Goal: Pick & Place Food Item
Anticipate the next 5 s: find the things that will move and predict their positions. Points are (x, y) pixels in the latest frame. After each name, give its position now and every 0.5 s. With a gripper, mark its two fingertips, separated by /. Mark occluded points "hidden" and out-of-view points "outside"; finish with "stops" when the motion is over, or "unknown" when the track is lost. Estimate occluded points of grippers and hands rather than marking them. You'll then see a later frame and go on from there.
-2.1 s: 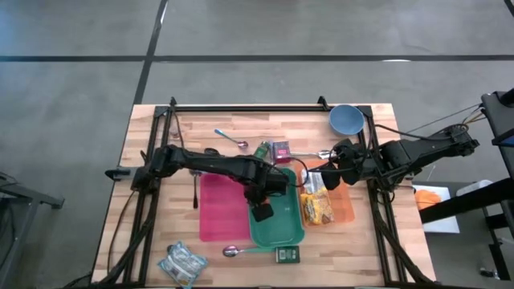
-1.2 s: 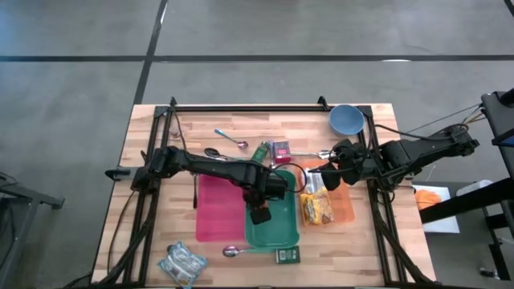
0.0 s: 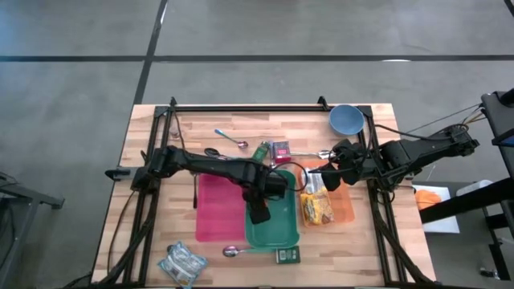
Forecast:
robot's left gripper: (253, 198)/(255, 207) (247, 191)/(249, 200) (233, 125)/(236, 133) (230, 133)/(231, 140) (231, 138)/(232, 145) (233, 139)/(233, 145) (232, 146)/(232, 150) (232, 145)/(232, 146) (236, 137)/(236, 144) (234, 141)/(234, 149) (233, 147)/(233, 150)
robot's right gripper: (319, 168)/(328, 160) (319, 169)/(328, 160) (319, 170)/(328, 161) (320, 176)/(328, 168) (320, 180)/(329, 172) stops

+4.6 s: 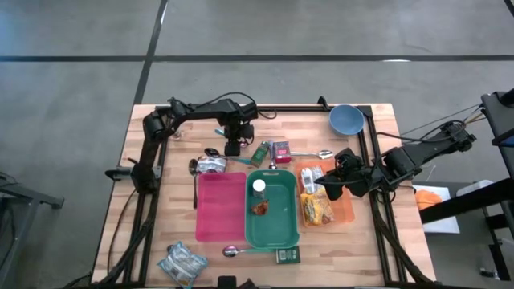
small blue-handled metal spoon: (231, 139) (231, 140) (231, 141) (231, 142) (231, 142) (229, 145) (227, 143) (223, 139) (212, 149) (211, 179) (214, 199)
robot's left gripper: (234, 141)/(234, 150) (233, 148)/(233, 151) (231, 147)/(230, 153) (236, 140)/(234, 150) (234, 144)/(232, 152) (231, 145)/(231, 145) (232, 139)/(232, 139) (229, 137)/(229, 137) (218, 141)/(218, 141) (216, 172)/(216, 172) (211, 191)/(211, 191)

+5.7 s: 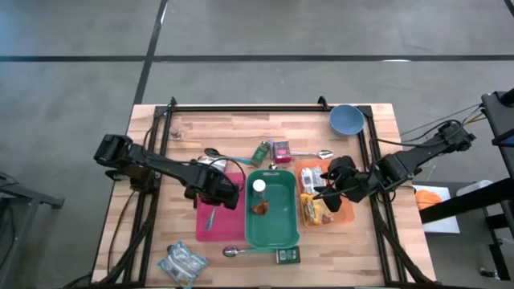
robot's left gripper: (216, 201)/(216, 201) (213, 201)/(213, 201) (209, 201)/(209, 201) (211, 202)/(211, 202) (208, 203)/(215, 204) (223, 197)/(228, 199) (235, 196)/(236, 196) (243, 197)/(244, 198) (250, 197)/(251, 198) (245, 200)/(246, 201) (235, 208)/(235, 209)
robot's right gripper: (314, 188)/(320, 177) (314, 189)/(320, 178) (314, 189)/(320, 178) (314, 189)/(320, 178) (314, 190)/(320, 179) (313, 190)/(319, 179) (311, 190)/(318, 181) (303, 194)/(310, 187) (293, 216)/(298, 204) (284, 239)/(285, 222) (290, 241)/(299, 228)

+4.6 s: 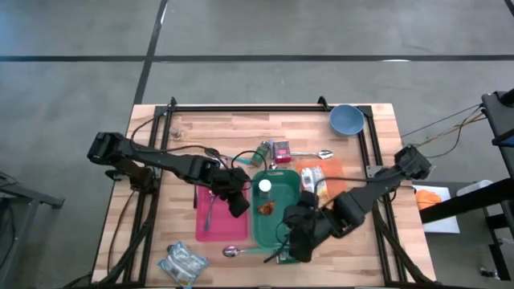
robot's left gripper: (242, 201)/(242, 202) (233, 211)/(233, 213) (210, 180)/(210, 181) (185, 174)/(186, 174) (188, 181)/(189, 181) (187, 181)/(195, 183) (186, 177)/(195, 179) (186, 179)/(192, 181) (190, 180)/(190, 180) (191, 177)/(191, 177) (191, 176)/(191, 176)
robot's right gripper: (287, 236)/(290, 220) (290, 244)/(299, 232) (287, 242)/(297, 230) (287, 242)/(296, 230) (287, 242)/(295, 230) stops

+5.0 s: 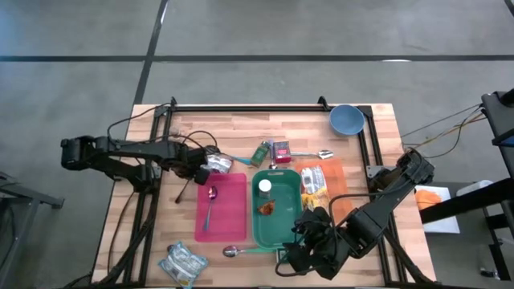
black spoon: (189, 181) (190, 176) (195, 171) (207, 191) (216, 204) (217, 206) (217, 207) stops
robot's left gripper: (191, 176)/(191, 176) (192, 173)/(192, 173) (198, 161)/(198, 161) (210, 187)/(210, 187) (220, 197)/(220, 197) (219, 200)/(219, 200) (218, 202)/(218, 202) (217, 202)/(217, 202) (216, 204)/(216, 204) (215, 205)/(217, 205) (213, 205)/(221, 207)
robot's right gripper: (283, 244)/(292, 231) (282, 241)/(291, 229) (284, 230)/(292, 217) (295, 214)/(303, 200) (297, 218)/(304, 202) (300, 223)/(306, 207) stops

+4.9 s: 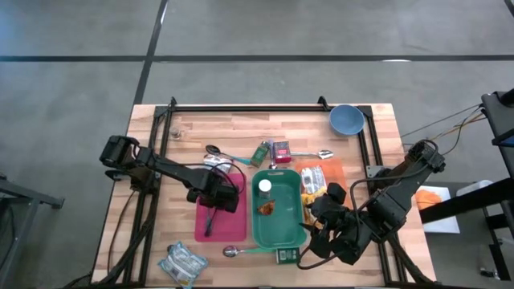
light blue snack bag: (182, 264) (182, 264) (182, 264) (182, 264) (182, 264) (183, 265) (183, 265) (184, 266) (186, 266) (188, 267) (204, 254)
robot's left gripper: (213, 205)/(220, 207) (214, 203)/(223, 207) (183, 213)/(193, 217) (171, 231)/(180, 237) (172, 242)/(179, 248) (176, 247)/(182, 254) (176, 246)/(182, 253) (177, 246)/(181, 250) (180, 249)/(180, 249) (185, 251)/(185, 251) (197, 253)/(197, 253)

